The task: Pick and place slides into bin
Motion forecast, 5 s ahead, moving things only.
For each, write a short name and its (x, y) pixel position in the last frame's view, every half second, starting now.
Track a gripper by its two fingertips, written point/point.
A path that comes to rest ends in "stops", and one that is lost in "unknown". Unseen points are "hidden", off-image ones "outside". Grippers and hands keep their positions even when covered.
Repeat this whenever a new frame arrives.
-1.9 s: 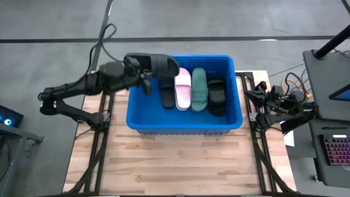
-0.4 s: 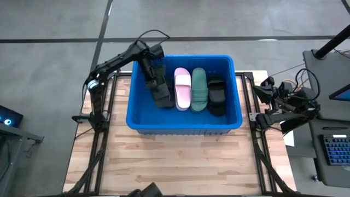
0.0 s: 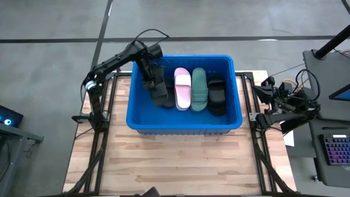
dark gray ribbed slide: (157, 84) (162, 89) (168, 86) stops
robot's left gripper: (157, 88)/(157, 88) (161, 93)/(161, 93) (167, 87)/(167, 87) (165, 87)/(165, 87) (163, 90)/(163, 90) (167, 89)/(167, 89) (169, 88)/(169, 88) (170, 84)/(170, 87) (172, 77)/(171, 82) (170, 63)/(170, 69) (163, 44)/(163, 44)

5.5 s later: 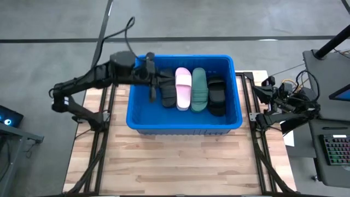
robot's left gripper: (168, 72)/(168, 72) (141, 84)/(141, 84) (134, 96)/(134, 96) (129, 101)/(129, 101) (130, 109)/(130, 109) (133, 109)/(133, 109) stops
robot's right gripper: (253, 87)/(253, 87) (253, 87)/(253, 87) (253, 86)/(253, 86) (251, 87)/(251, 87) (250, 87)/(250, 87) (241, 98)/(241, 98) (231, 108)/(231, 108) (228, 110)/(228, 110) stops

